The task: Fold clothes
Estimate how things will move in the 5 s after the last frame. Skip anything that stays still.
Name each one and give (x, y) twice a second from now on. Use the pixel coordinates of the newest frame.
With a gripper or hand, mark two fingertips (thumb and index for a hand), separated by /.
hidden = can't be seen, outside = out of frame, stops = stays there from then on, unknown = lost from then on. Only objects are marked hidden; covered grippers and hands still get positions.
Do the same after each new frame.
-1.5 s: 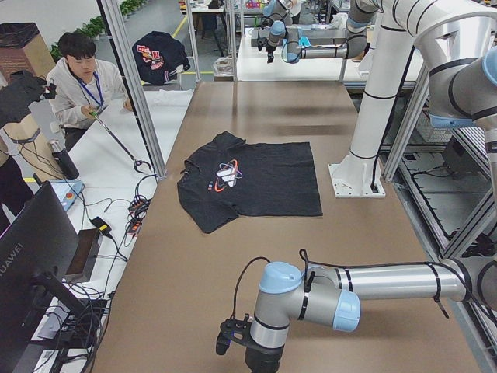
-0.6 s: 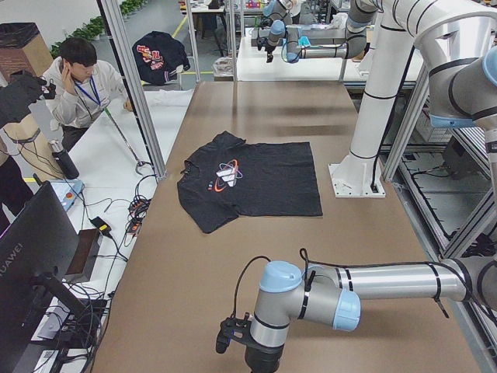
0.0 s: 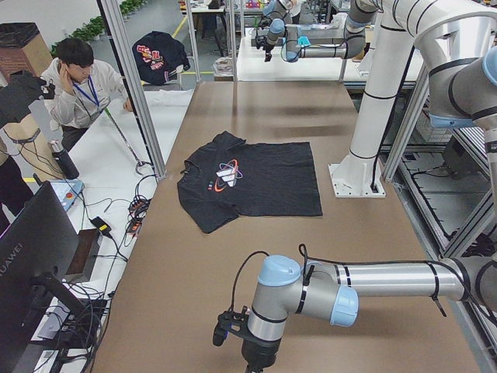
left gripper: outside outside (197, 349)/(199, 342) (192, 320)/(191, 313) (186, 291)/(182, 284) (189, 266)/(185, 261) (195, 243)/(192, 240) (200, 238)/(197, 234) (205, 236)/(201, 232) (205, 234)/(202, 232) (206, 225)/(204, 224)
right gripper: (265, 62)/(269, 61) (260, 63)/(264, 62) (255, 64)/(259, 63) (246, 75)/(250, 74) (238, 86)/(242, 85) (234, 98)/(238, 97) (233, 110)/(237, 109) stops
hand on the left: (67, 72)/(64, 63) (66, 74)/(62, 65) (64, 78)/(61, 70) (65, 98)/(62, 96) (65, 119)/(63, 123) (63, 123)/(61, 128) (60, 121)/(58, 126) (63, 117)/(63, 120) (66, 113)/(69, 114) stops
hand on the right: (124, 105)/(128, 110) (124, 105)/(128, 110) (124, 105)/(128, 110) (124, 105)/(128, 110) (124, 105)/(128, 110) (124, 105)/(128, 109) (123, 104)/(127, 109) (108, 101)/(110, 106) (91, 98)/(89, 102) (75, 108)/(70, 113) (70, 112)/(66, 118)

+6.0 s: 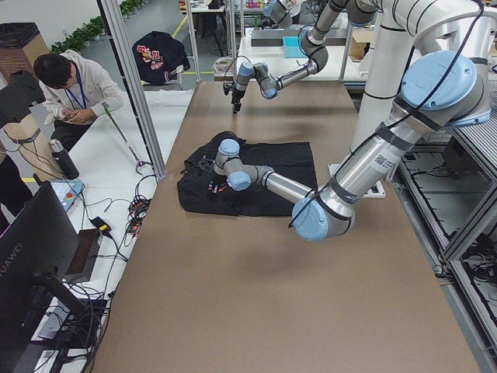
right gripper: (233, 113)/(237, 113) (233, 114)/(237, 113) (234, 114)/(237, 113) (234, 114)/(237, 113) (233, 116)/(236, 115) (228, 123)/(230, 122) (224, 131)/(227, 130) stops

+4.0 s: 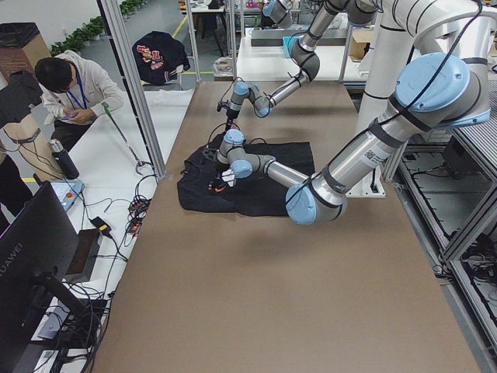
left gripper: (212, 193)/(210, 191) (212, 193)/(210, 191) (212, 193)/(210, 191) (212, 193)/(210, 191) (212, 193)/(210, 191) (212, 193)/(210, 191) (213, 193)/(210, 191) (213, 194)/(210, 190) (213, 193)/(210, 190) (217, 193)/(214, 190) (228, 194)/(224, 191)
right gripper: (225, 133)/(227, 133) (225, 132)/(226, 132) (225, 132)/(226, 132) (227, 131)/(228, 131) (229, 131)/(230, 131) (223, 137)/(225, 137) (215, 145)/(218, 145) (211, 151)/(213, 152) (213, 153)/(216, 154) (219, 149)/(222, 149) (230, 145)/(233, 145)

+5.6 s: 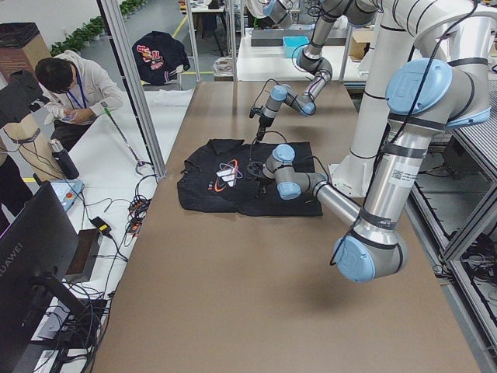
left gripper: (259, 199)/(256, 196) (294, 210)/(290, 207) (325, 221)/(321, 217) (325, 219)/(321, 216) (325, 218)/(321, 215) (325, 218)/(321, 215) (324, 218)/(321, 215) stops
right gripper: (256, 142)/(259, 141) (277, 143)/(280, 142) (296, 143)/(299, 142) (296, 143)/(299, 142) (297, 143)/(300, 142) (297, 143)/(300, 142) (300, 144)/(304, 143) (304, 145)/(307, 144) stops

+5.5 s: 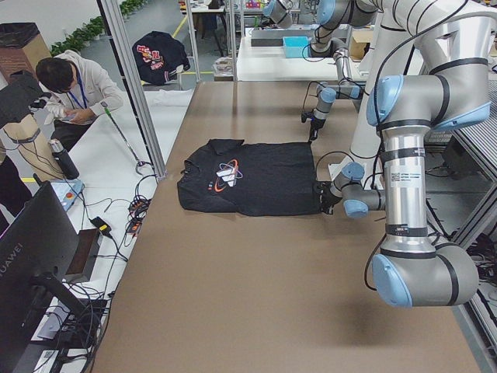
black printed T-shirt: (249, 178) (246, 177) (242, 176) (247, 175) (266, 174) (279, 173) (273, 176) (268, 179) (266, 180) stops
left gripper: (324, 214)/(322, 212) (309, 197)/(307, 195) (294, 180)/(292, 178) (296, 168)/(294, 167) (324, 166)/(322, 164) (340, 164)/(338, 163) (320, 166)/(319, 165) (300, 168)/(299, 167) (281, 176)/(279, 175) (261, 185)/(259, 184) (241, 194)/(239, 193)
right gripper: (308, 143)/(310, 143) (298, 135)/(300, 135) (289, 127)/(290, 127) (291, 121)/(293, 121) (313, 115)/(315, 115) (326, 110)/(328, 110) (314, 111)/(316, 111) (303, 111)/(304, 111) (288, 118)/(290, 118) (273, 126)/(275, 126) (258, 134)/(260, 134)

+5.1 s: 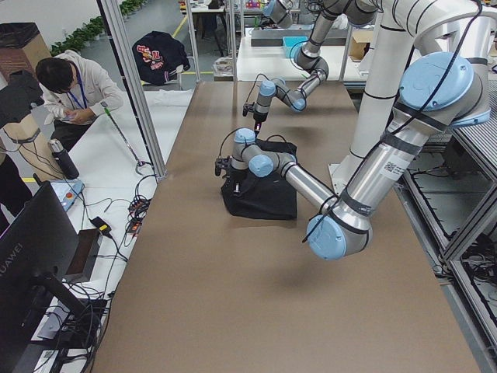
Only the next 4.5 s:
black printed T-shirt: (262, 181) (262, 181) (261, 182) (257, 183) (254, 183) stops
left gripper: (237, 196)/(235, 194) (236, 199)/(234, 197) (234, 202)/(232, 200) (230, 205)/(228, 202) (225, 208)/(223, 204) (234, 210)/(232, 206) (257, 215)/(255, 210) (281, 222)/(279, 218) stops
right gripper: (256, 136)/(257, 136) (253, 137)/(255, 137) (251, 138)/(252, 138) (248, 138)/(249, 138) (245, 138)/(247, 138) (244, 138)/(246, 138) (245, 138)/(247, 138) stops

